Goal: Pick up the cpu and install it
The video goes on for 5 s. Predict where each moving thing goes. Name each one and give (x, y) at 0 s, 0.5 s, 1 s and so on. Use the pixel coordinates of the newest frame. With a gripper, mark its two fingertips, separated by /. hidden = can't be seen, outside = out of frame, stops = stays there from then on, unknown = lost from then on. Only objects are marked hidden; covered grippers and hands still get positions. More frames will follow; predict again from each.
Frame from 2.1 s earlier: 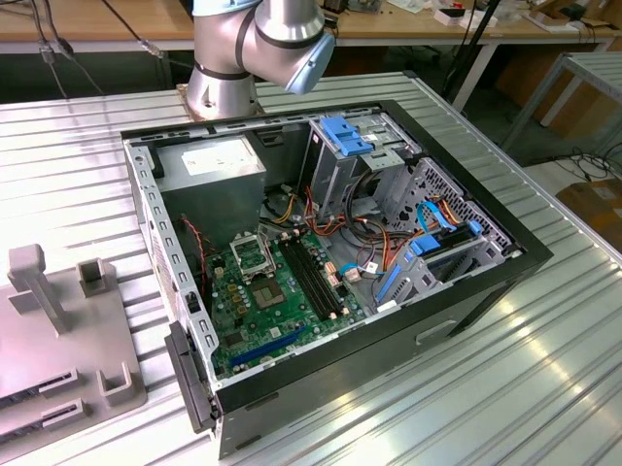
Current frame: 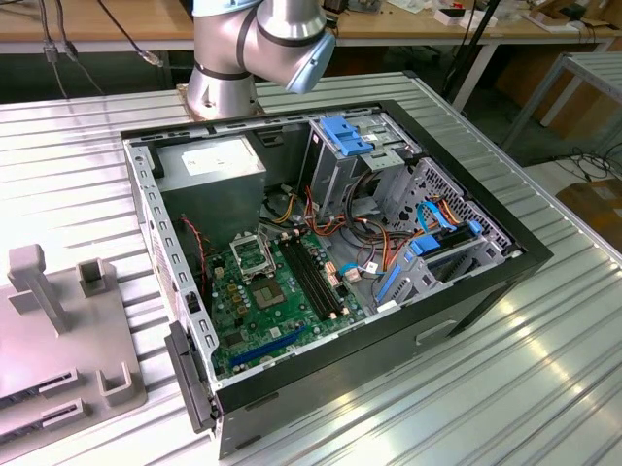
gripper: outside outside outside outside outside outside outside outside (12, 223)/outside (22, 221)/outside (29, 220)/outside

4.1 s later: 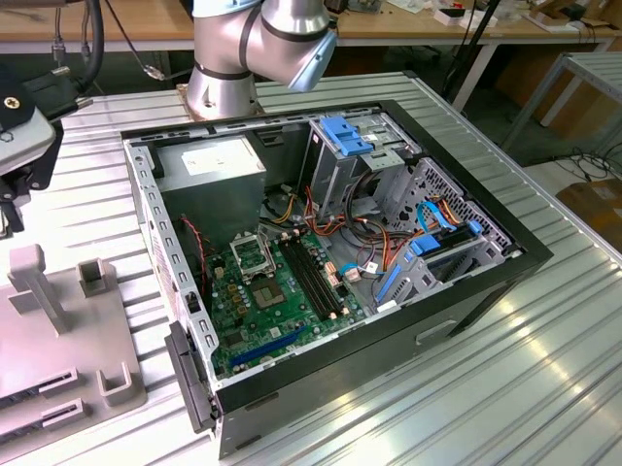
silver square CPU chip: (0, 224) (2, 222) (4, 221) (7, 221) (12, 220) (19, 219) (26, 217) (34, 216) (40, 215) (46, 214) (51, 213)
gripper: (15, 223)/outside (24, 221)/outside (30, 220)/outside (35, 219)/outside (40, 218)/outside (47, 217)/outside (55, 215)/outside (62, 214)/(7, 224) (70, 213)/(16, 222) (74, 212)/(21, 221) (80, 211)/(27, 220)

